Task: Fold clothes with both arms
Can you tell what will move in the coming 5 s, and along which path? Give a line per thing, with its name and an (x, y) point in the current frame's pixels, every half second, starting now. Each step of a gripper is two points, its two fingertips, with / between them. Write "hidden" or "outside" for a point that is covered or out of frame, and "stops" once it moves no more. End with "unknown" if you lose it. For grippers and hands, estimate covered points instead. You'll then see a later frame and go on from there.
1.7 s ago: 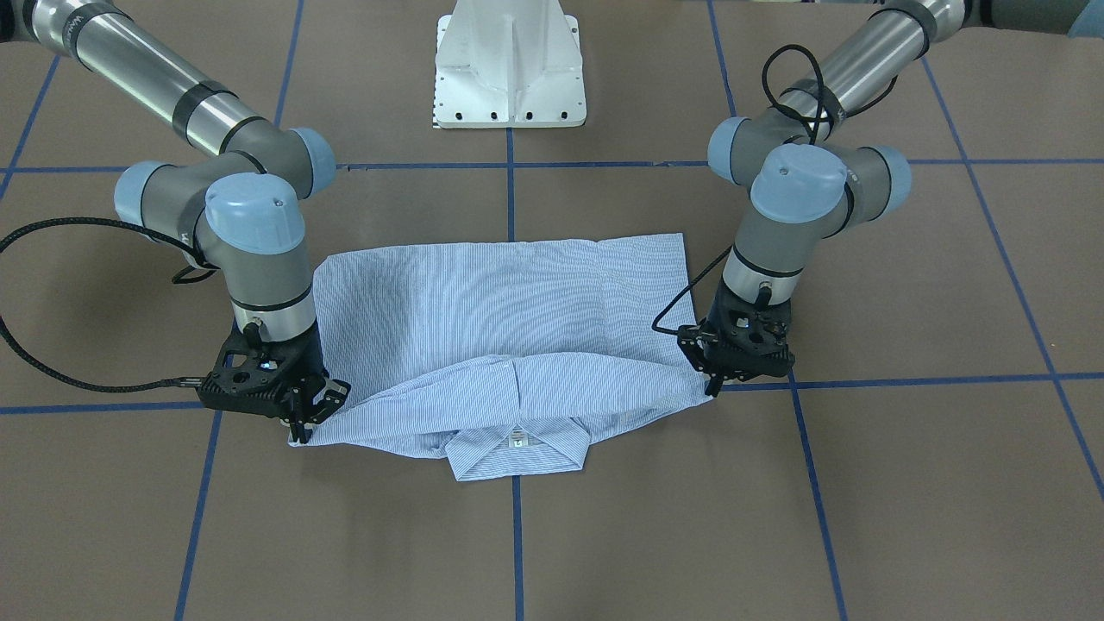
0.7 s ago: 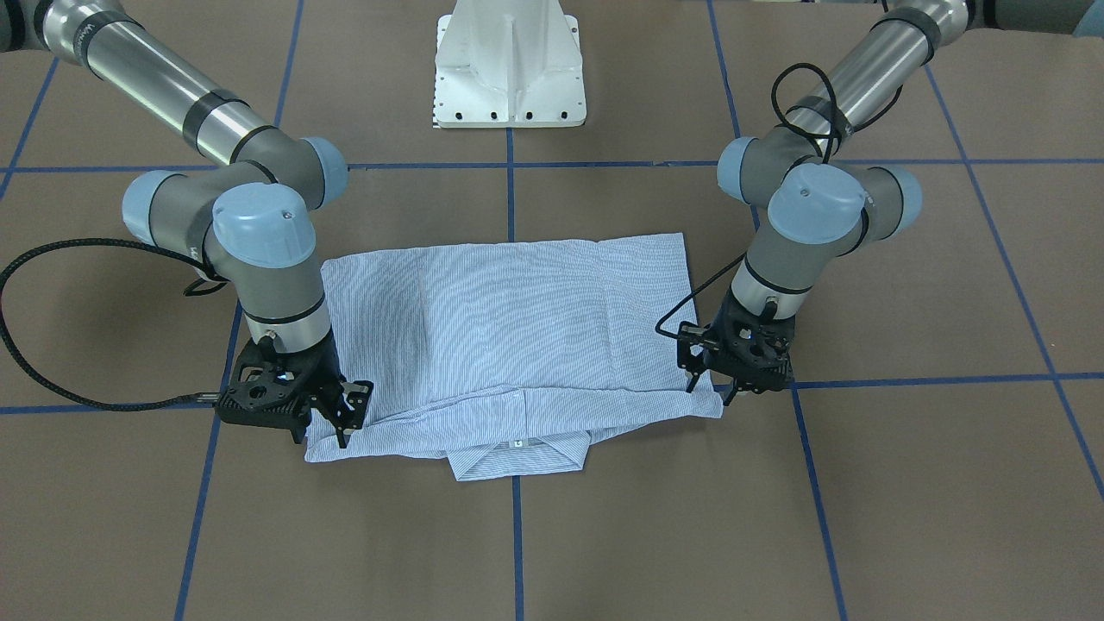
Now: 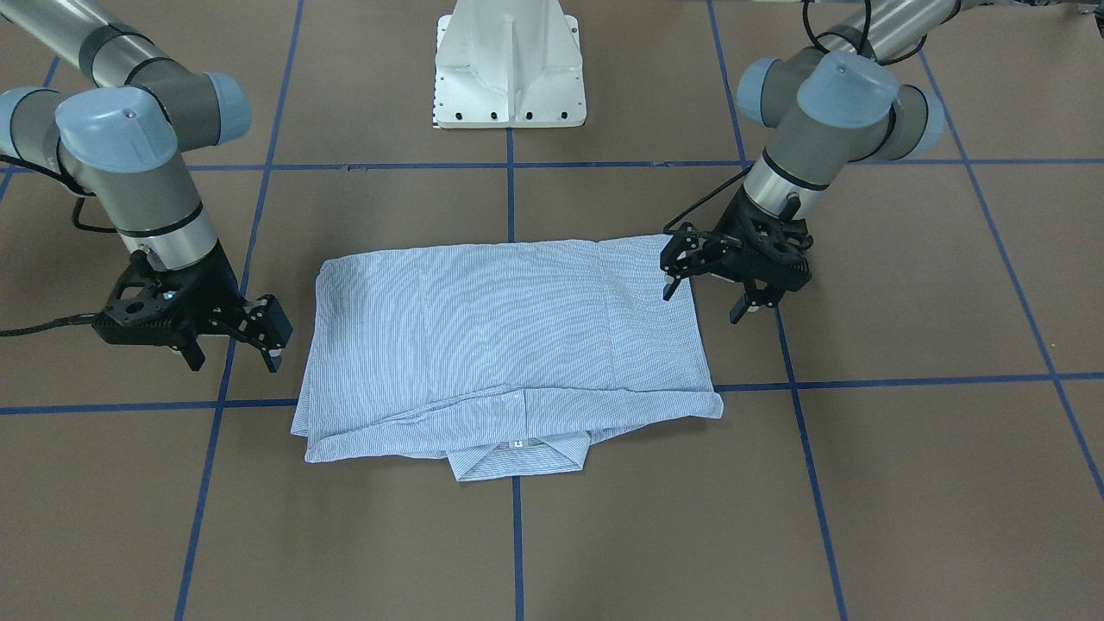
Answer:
light blue striped shirt: (507, 348) (507, 348) (507, 348) (512, 348) (522, 346) (535, 346) (603, 362) (634, 392) (656, 414) stops
robot's left gripper: (729, 323)/(668, 301) (692, 262)/(638, 251) (683, 253)/(640, 248) (686, 252)/(648, 248) (663, 248)/(662, 248) (707, 267)/(706, 267) (810, 369)/(809, 369) (834, 507)/(833, 507) (829, 514)/(796, 507) (847, 478)/(777, 459) (846, 474)/(776, 455)
robot's right gripper: (278, 371)/(207, 370) (257, 352)/(186, 351) (260, 352)/(188, 351) (262, 352)/(191, 351) (265, 351)/(194, 351) (270, 349)/(199, 349) (288, 345)/(219, 346) (348, 331)/(281, 333) (404, 314)/(339, 312) (479, 278)/(422, 263) (525, 274)/(477, 251)

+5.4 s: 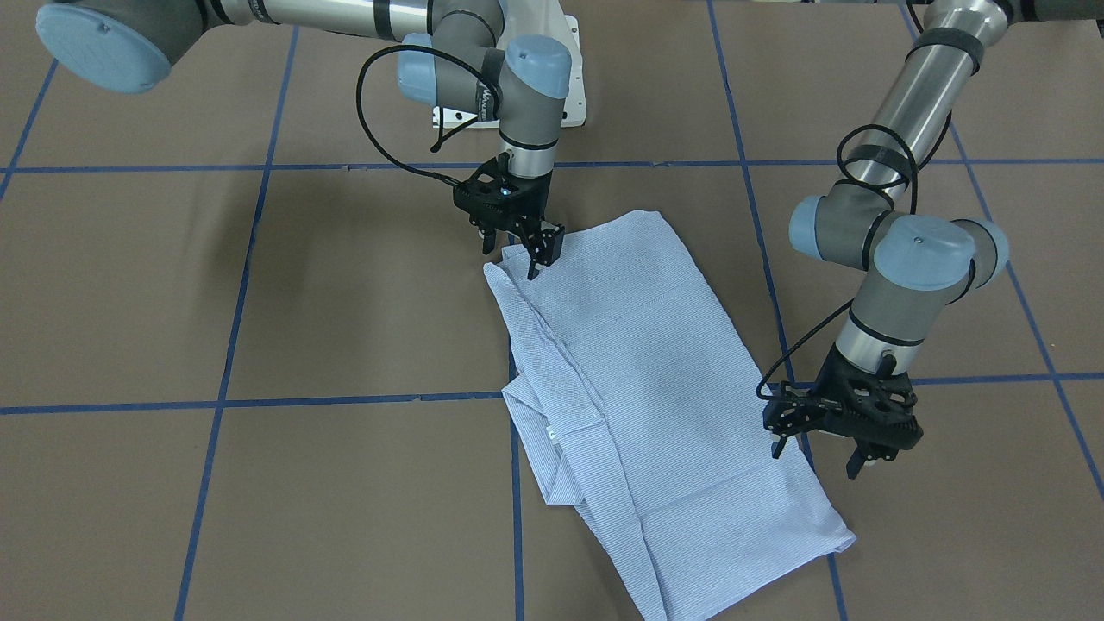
light blue striped shirt: (656, 414) (656, 414) (653, 413) (651, 413) (641, 407) (603, 384) stops
robot's left gripper: (846, 474)/(776, 455) (848, 471)/(779, 453) (850, 468)/(781, 449) (844, 466)/(776, 447) (824, 456)/(757, 438) (672, 334)/(618, 317) (611, 199)/(563, 189) (596, 179)/(560, 178) (591, 188)/(569, 190) (590, 193)/(568, 196) (581, 201)/(560, 203)
robot's right gripper: (531, 278)/(488, 254) (529, 271)/(499, 254) (523, 266)/(507, 257) (517, 259)/(515, 258) (499, 263)/(497, 262) (446, 250)/(444, 249) (446, 247)/(445, 246) stops

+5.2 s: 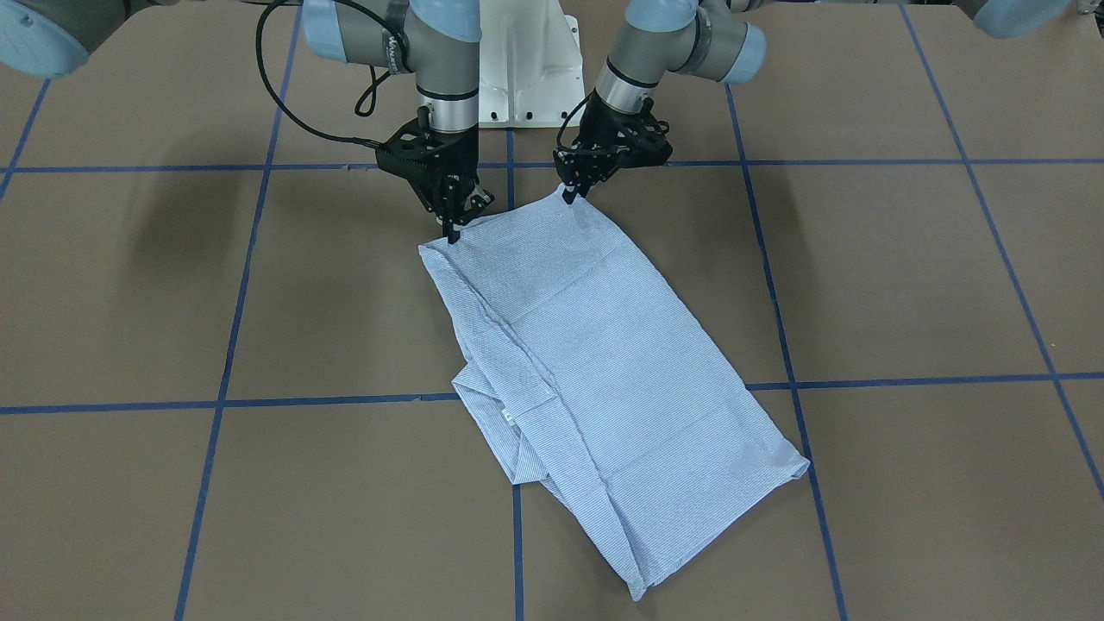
light blue striped shirt: (600, 381) (577, 343) (554, 305) (536, 270) (536, 245) (543, 269) (551, 300) (555, 327) (555, 347) (559, 363) (567, 374)
robot's left gripper: (579, 202)/(563, 203) (563, 190)/(563, 190) (550, 148)/(550, 148) (567, 82)/(567, 82) (583, 87)/(583, 87) (598, 163)/(597, 163) (625, 232)/(625, 232) (632, 304)/(631, 304) (642, 365)/(641, 365) (644, 423)/(643, 423) (657, 452)/(656, 452)
robot's right gripper: (452, 243)/(450, 242) (448, 238)/(446, 238) (435, 143)/(433, 143) (433, 76)/(431, 76) (435, 85)/(433, 84) (450, 151)/(448, 151) (475, 229)/(473, 229) (483, 300)/(481, 300) (491, 358)/(488, 358) (486, 386)/(484, 385) (483, 405)/(479, 404)

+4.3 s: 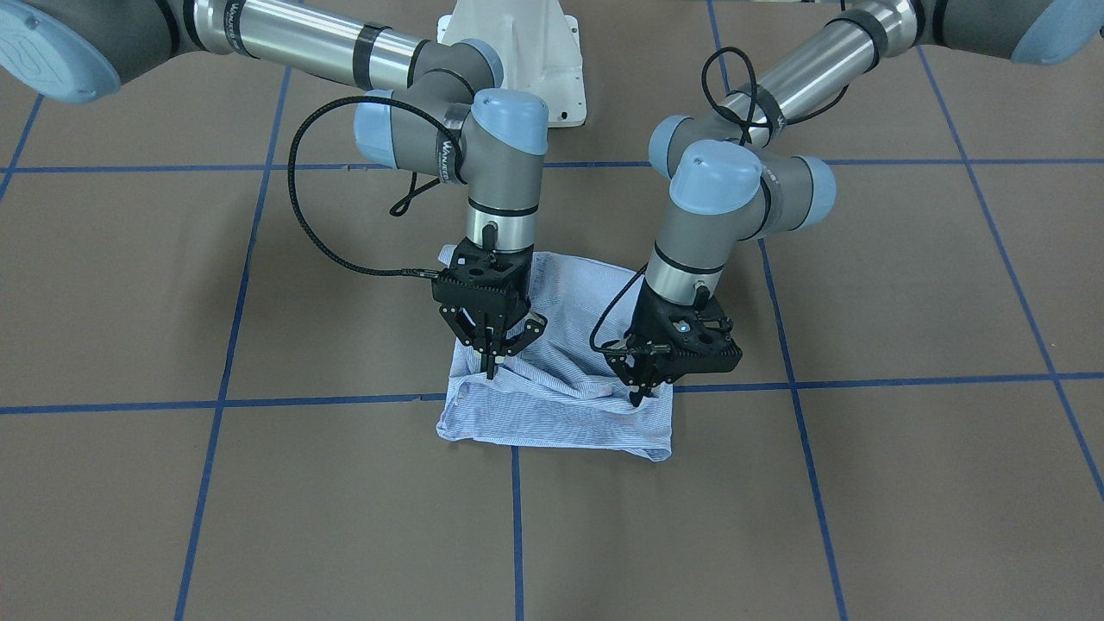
light blue striped shirt: (555, 357) (563, 369) (571, 381) (573, 383) (573, 383) (573, 383) (573, 383) (573, 381) (573, 380) (569, 378) (563, 377)
robot's left gripper: (638, 400)/(637, 400) (652, 443)/(652, 443) (675, 459)/(660, 458) (749, 429)/(682, 409) (781, 421)/(713, 401) (804, 410)/(736, 389) (808, 404)/(740, 383) (764, 381)/(698, 362) (723, 354)/(664, 336) (691, 334)/(643, 320) (661, 324)/(647, 320)
robot's right gripper: (490, 376)/(487, 375) (483, 396)/(481, 396) (500, 415)/(474, 409) (555, 394)/(488, 380) (567, 402)/(503, 386) (532, 452)/(470, 434) (496, 500)/(430, 481) (516, 474)/(444, 460) (480, 449)/(406, 440) (453, 441)/(378, 435) (445, 441)/(370, 435)

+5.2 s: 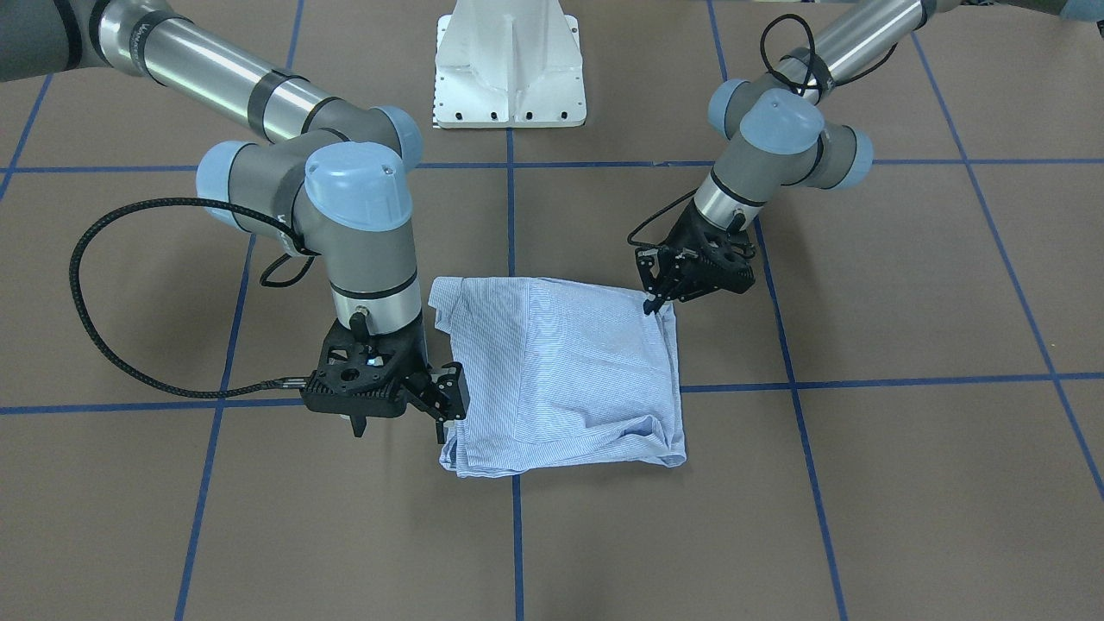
light blue striped shirt: (561, 376) (567, 366) (573, 356) (578, 348) stops
robot's left gripper: (643, 300)/(642, 300) (649, 264)/(642, 261) (680, 265)/(635, 245) (691, 269)/(639, 244) (692, 269)/(640, 245) (692, 270)/(641, 246) (694, 269)/(641, 246) (763, 256)/(708, 230) (965, 248)/(897, 219) outside/(1053, 197) outside/(1096, 201)
robot's right gripper: (435, 434)/(359, 429) (413, 385)/(339, 383) (451, 291)/(384, 282) (476, 285)/(431, 278) (456, 307)/(456, 307) (462, 313)/(462, 313) (479, 313)/(458, 311) (401, 322)/(334, 317) (172, 332)/(86, 340) outside outside

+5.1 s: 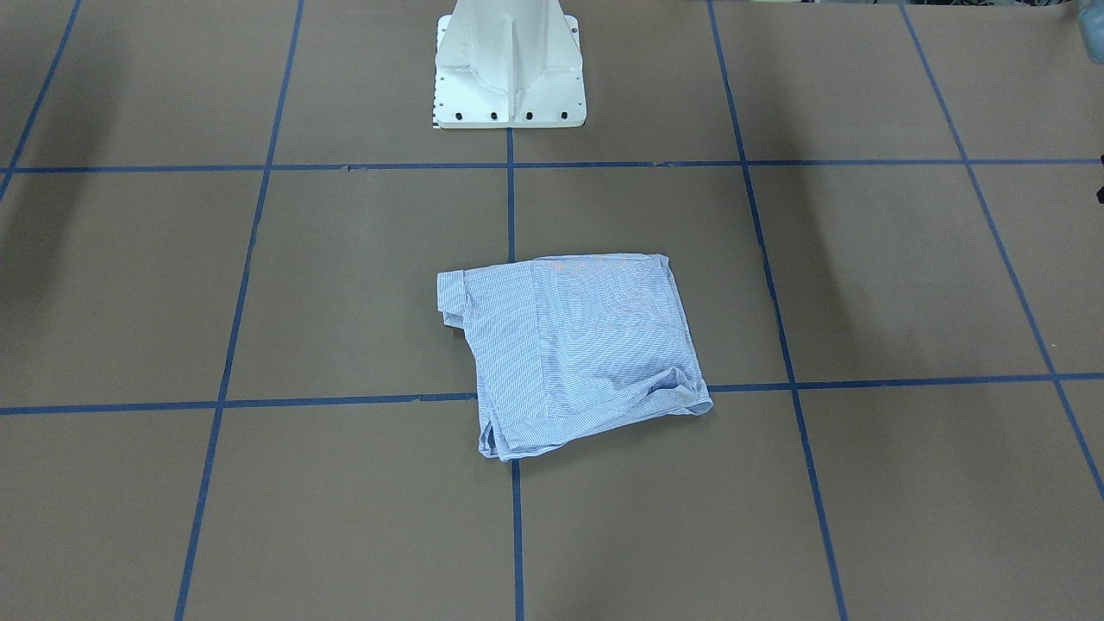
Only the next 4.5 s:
robot's left gripper: outside/(1098, 201) outside/(1088, 183) outside outside stops

